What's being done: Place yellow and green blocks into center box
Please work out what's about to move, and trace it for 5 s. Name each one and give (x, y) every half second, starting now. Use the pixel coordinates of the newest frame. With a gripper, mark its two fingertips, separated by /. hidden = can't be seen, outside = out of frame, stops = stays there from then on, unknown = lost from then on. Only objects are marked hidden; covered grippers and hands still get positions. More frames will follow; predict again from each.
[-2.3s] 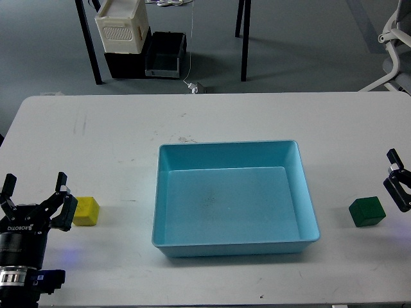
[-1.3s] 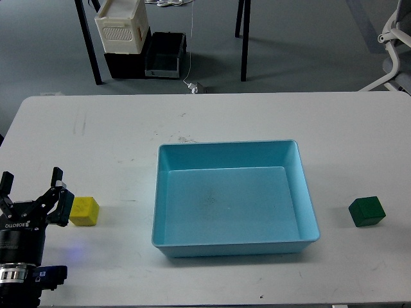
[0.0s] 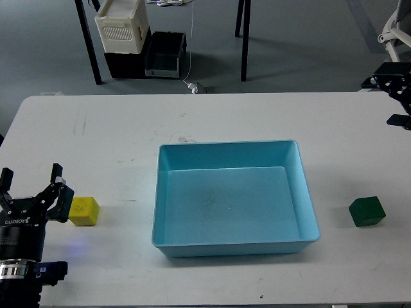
green block: (367, 212) (367, 212) (367, 212) (367, 212) (367, 212) (367, 212) (346, 169) (292, 168) (250, 201) (249, 204) (245, 204)
left gripper: (8, 169)/(57, 164) (9, 166)/(58, 162) (9, 166)/(59, 162) (10, 166)/(60, 162) (14, 167)/(63, 163) (17, 167)/(65, 164) (17, 167)/(66, 164) (19, 167)/(67, 164) (21, 168)/(69, 164) (24, 168)/(71, 165) (26, 168)/(74, 166)
right gripper: (388, 121)/(362, 85) (406, 172)/(370, 155) (402, 197)/(362, 191) (395, 203)/(357, 202) (389, 209)/(353, 209) (382, 212)/(353, 211) (359, 170)/(334, 168) (304, 167)/(280, 166) (262, 198)/(238, 201) (263, 201)/(236, 204) (264, 190)/(229, 193)

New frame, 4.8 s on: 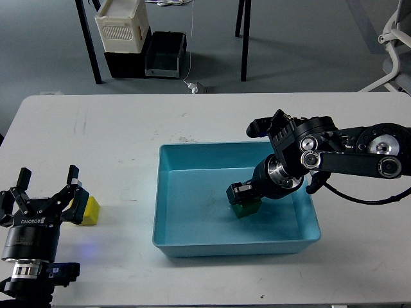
left gripper: (26, 169)/(74, 166) (26, 167)/(74, 165) (27, 163)/(75, 160) (29, 157)/(77, 155) (30, 156)/(78, 154) (31, 155)/(80, 153) (30, 153)/(78, 151) outside outside outside (78, 102)/(71, 141)
right gripper: (264, 197)/(232, 201) (263, 178)/(223, 179) (283, 106)/(263, 84) (326, 44)/(340, 0) outside outside outside outside outside outside (410, 141)/(410, 132)

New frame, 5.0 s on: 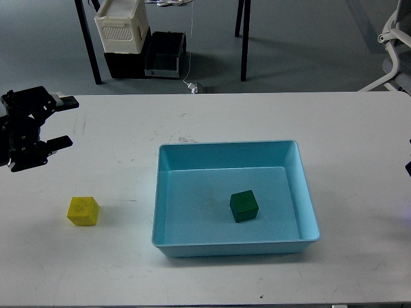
left gripper: (78, 102)/(71, 141) (67, 121)/(47, 149) (61, 93)/(55, 134) (12, 6)/(31, 65) (45, 52)/(41, 95) (85, 108)/(57, 132) (98, 163)/(58, 169) (99, 188)/(57, 188) (99, 202)/(56, 200) (101, 201)/(60, 200) (100, 216)/(61, 215)

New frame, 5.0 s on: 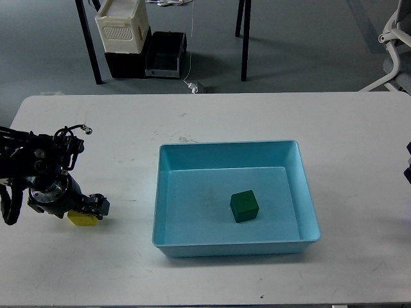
yellow block: (83, 211) (96, 187) (130, 168) (172, 173) (214, 177) (240, 191) (238, 203) (224, 224) (206, 231) stops
left gripper: (100, 216)/(61, 215) (108, 190)/(82, 187) (142, 172)/(116, 168) (184, 177)/(159, 171) (226, 181)/(202, 174) (252, 195)/(228, 188) (254, 202)/(227, 196) (264, 196)/(225, 191) (307, 164)/(261, 164) (309, 21)/(271, 59) (243, 0)/(224, 8)
right gripper: (408, 144)/(410, 135) (409, 145)/(410, 136) (409, 146)/(410, 137) (408, 146)/(410, 137) (407, 147)/(410, 138) (405, 148)/(410, 139) (401, 152)/(410, 142) (402, 151)/(410, 142) (404, 150)/(410, 141) (404, 149)/(410, 140) (402, 147)/(410, 138)

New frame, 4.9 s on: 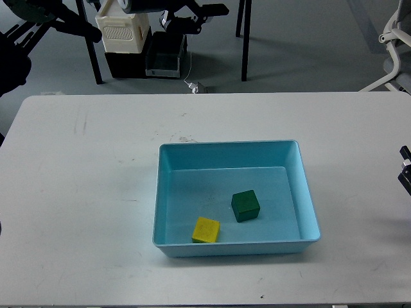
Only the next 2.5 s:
left gripper: (247, 0)/(227, 10) outside outside (0, 65)/(57, 76) (48, 134)/(97, 148) (42, 151)/(90, 154)
right gripper: (403, 148)/(410, 138) (389, 140)/(410, 126) (371, 130)/(410, 110) (399, 132)/(410, 122) (392, 160)/(410, 152) outside

